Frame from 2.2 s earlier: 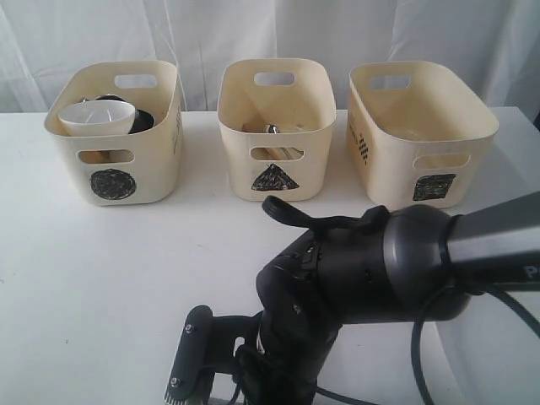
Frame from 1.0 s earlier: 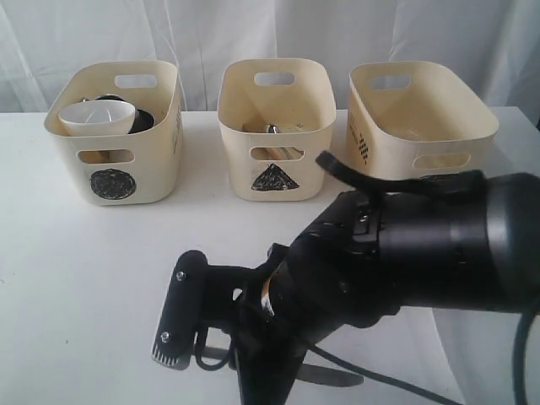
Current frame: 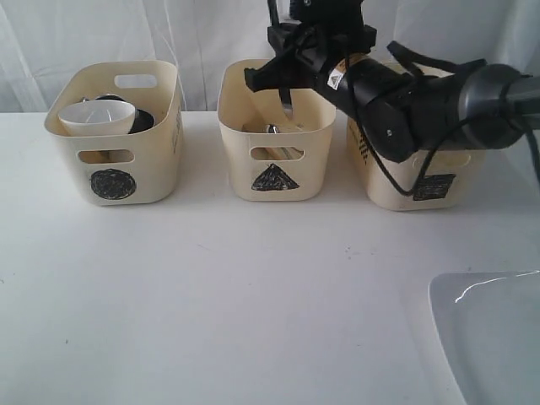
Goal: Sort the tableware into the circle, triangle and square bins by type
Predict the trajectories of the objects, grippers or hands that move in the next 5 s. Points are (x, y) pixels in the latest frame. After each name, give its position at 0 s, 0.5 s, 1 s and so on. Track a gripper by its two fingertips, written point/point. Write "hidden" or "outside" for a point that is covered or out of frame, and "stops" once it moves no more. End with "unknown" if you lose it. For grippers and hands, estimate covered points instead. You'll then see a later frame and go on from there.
metal table knife: (280, 56) (276, 97) (275, 134) (275, 149) stops
robot's right gripper: (272, 37)/(280, 34) (268, 59)/(280, 54) (265, 60)/(287, 52) (283, 20)/(308, 10) (380, 12)/(384, 10) outside (518, 240)/(518, 240) outside outside outside outside

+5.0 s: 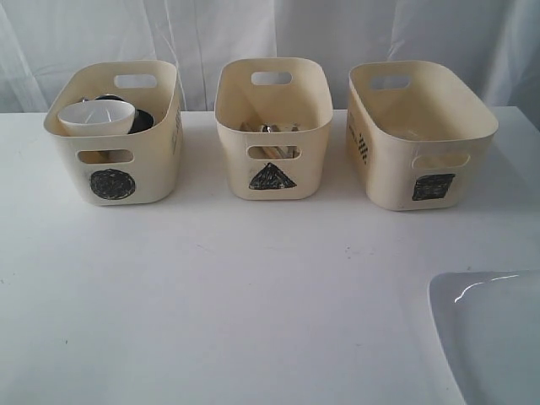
white square plate: (537, 361) (537, 361) (478, 327) (460, 318) (443, 309) (426, 300) (400, 280) (376, 260) (415, 176) (463, 72) (471, 47)
robot's right gripper: outside outside outside (515, 323)/outside (526, 339)/outside (512, 349)/(520, 356) (500, 324)/(502, 326) (473, 293)/(474, 295) (473, 188)/(474, 191) outside outside

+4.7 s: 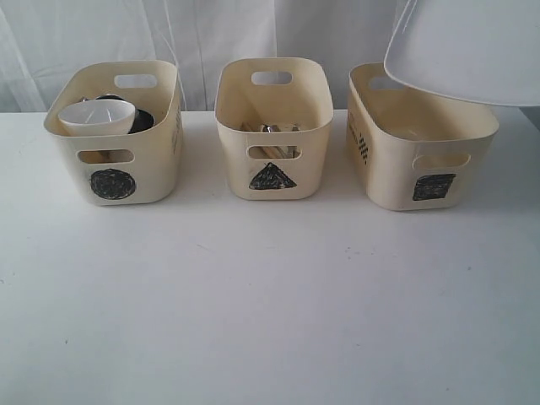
white square plate: (483, 30) (463, 58) (453, 71) (449, 81) (444, 95) (440, 108) (438, 114) stops
robot's right gripper: outside outside (528, 68)/(530, 69) (529, 68)/(531, 69) (523, 61)/(535, 68) (526, 31)/(528, 32) outside outside (468, 216)/(468, 216) outside outside

